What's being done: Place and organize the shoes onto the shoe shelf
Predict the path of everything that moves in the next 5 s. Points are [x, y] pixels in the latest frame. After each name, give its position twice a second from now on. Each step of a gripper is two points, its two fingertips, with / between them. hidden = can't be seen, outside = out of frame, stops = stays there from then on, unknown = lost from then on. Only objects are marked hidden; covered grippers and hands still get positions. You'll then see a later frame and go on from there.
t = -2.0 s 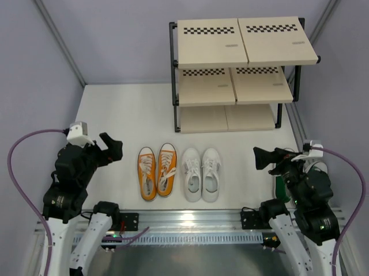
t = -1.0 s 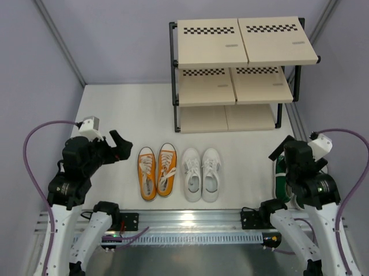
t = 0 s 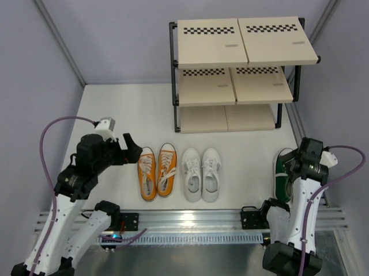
green sneaker: [284, 175] [284, 175] [284, 175] [282, 169] [276, 144] [271, 115] [275, 42] [238, 23] [209, 19] [207, 22] [206, 28]
robot's left gripper: [122, 150]/[142, 149] [128, 150]/[148, 149] [131, 148]/[150, 147] [130, 147]/[149, 146] [129, 141]/[149, 140] [129, 141]/[149, 139] [129, 136]/[149, 135] stops
robot's right gripper: [284, 164]/[295, 182] [280, 170]/[289, 188] [280, 167]/[291, 185] [278, 177]/[279, 178] [277, 153]/[277, 153] [266, 115]/[266, 115] [270, 44]/[271, 44] [231, 21]/[231, 21] [203, 17]/[203, 17] [198, 23]/[198, 23] [194, 27]/[204, 23]

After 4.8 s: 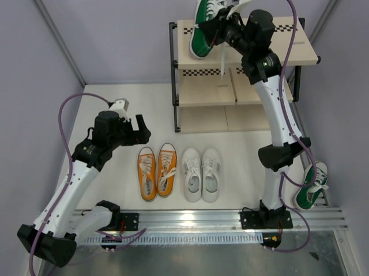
green sneaker: [207, 24] [202, 37] [202, 36] [202, 36] [200, 35] stops
robot's left gripper: [130, 134]/[150, 133] [131, 134]/[151, 133] [134, 131]/[153, 129] [134, 130]/[154, 129] [131, 129]/[151, 128] [127, 126]/[148, 126] [127, 124]/[148, 124] [126, 118]/[146, 119] [133, 122]/[152, 123] [135, 126]/[153, 126] [138, 127]/[156, 128]
robot's right gripper: [198, 25]/[200, 24] [191, 29]/[208, 22] [201, 25]/[222, 17] [188, 51]/[213, 48] [188, 49]/[207, 47] [186, 51]/[204, 45] [185, 59]/[208, 50] [280, 98]/[305, 109] [278, 142]/[300, 156] [297, 137]/[315, 154] [298, 161]/[310, 182]

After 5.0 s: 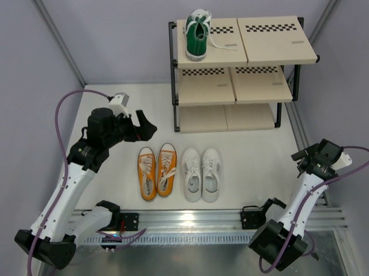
green sneaker: hidden hidden hidden hidden [317, 134] [315, 77] [288, 17] [250, 9] [236, 16] [232, 23] [230, 25]
robot's left gripper: [138, 127]/[156, 128] [138, 130]/[157, 130] [139, 131]/[157, 131] [139, 130]/[157, 129] [140, 128]/[159, 128] [138, 121]/[157, 120] [138, 119]/[157, 118] [136, 115]/[156, 113] stops
robot's right gripper: [298, 161]/[310, 182] [305, 168]/[314, 189] [304, 173]/[314, 193] [298, 176]/[304, 188] [293, 161]/[294, 161] [316, 81]/[316, 81] [280, 20]/[280, 19] [239, 3]/[239, 3] [228, 12]/[229, 12] [222, 22]/[223, 22] [222, 22]/[222, 22]

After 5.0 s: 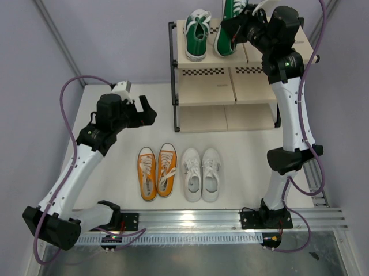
green sneaker: [230, 25] [226, 28] [222, 28] [221, 28] [221, 27] [223, 27] [225, 34] [223, 35] stops
robot's left gripper: [136, 115]/[156, 113] [138, 116]/[157, 114] [138, 116]/[158, 114] [139, 113]/[158, 111] [135, 112]/[155, 111] [133, 115]/[153, 114] [134, 115]/[154, 114] [134, 115]/[154, 114] [137, 106]/[156, 105] [138, 91]/[158, 90] [127, 130]/[147, 126]
robot's right gripper: [222, 22]/[222, 22] [221, 23]/[223, 23] [214, 25]/[231, 23] [217, 34]/[237, 31] [211, 38]/[228, 35] [219, 35]/[221, 34] [223, 39]/[225, 39] [217, 42]/[219, 42] [205, 46]/[220, 41] [228, 60]/[254, 51] [219, 145]/[236, 142]

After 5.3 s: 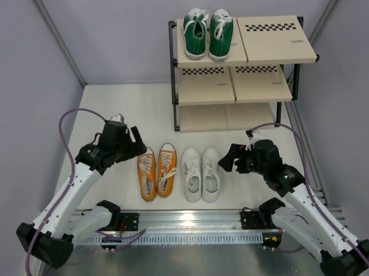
white sneaker: [211, 175] [211, 175] [211, 175] [212, 173] [213, 149] [222, 131] [219, 121] [218, 118] [218, 115] stops
robot's left gripper: [130, 154]/[146, 148] [149, 171]/[165, 168] [172, 175]/[187, 174] [170, 172]/[187, 171] [153, 165]/[171, 162] [150, 163]/[169, 161] [149, 161]/[167, 160] [143, 161]/[162, 160] [142, 162]/[160, 160] [142, 164]/[160, 163] [139, 163]/[157, 162]
robot's right gripper: [219, 163]/[234, 163] [212, 169]/[227, 169] [213, 176]/[224, 175] [220, 184]/[220, 184] [223, 156]/[223, 156] [229, 138]/[229, 138] [227, 128]/[227, 128] [226, 126]/[226, 126] [218, 120]/[230, 121] [214, 140]/[232, 139] [213, 135]/[232, 135]

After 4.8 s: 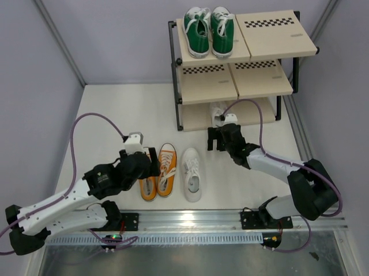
white sneaker: [218, 115] [218, 114] [219, 111] [219, 105] stops
white sneaker: [191, 175] [191, 175] [191, 175] [191, 175] [191, 175] [191, 175] [192, 174] [195, 166] [198, 143] [196, 127] [195, 115]
robot's left gripper: [141, 164]/[159, 163] [135, 163]/[153, 162] [133, 163]/[151, 162] [133, 163]/[151, 162] [133, 163]/[152, 162] [138, 163]/[159, 161] [139, 152]/[159, 149] [135, 144]/[155, 143] stops
robot's right gripper: [209, 141]/[228, 139] [214, 136]/[229, 136] [221, 127]/[228, 127] [220, 121]/[226, 121] [214, 125]/[230, 125] [198, 168]/[212, 165] [194, 186]/[206, 183] [204, 171]/[204, 171] [208, 147]/[208, 147] [210, 128]/[210, 128] [206, 121]/[206, 121]

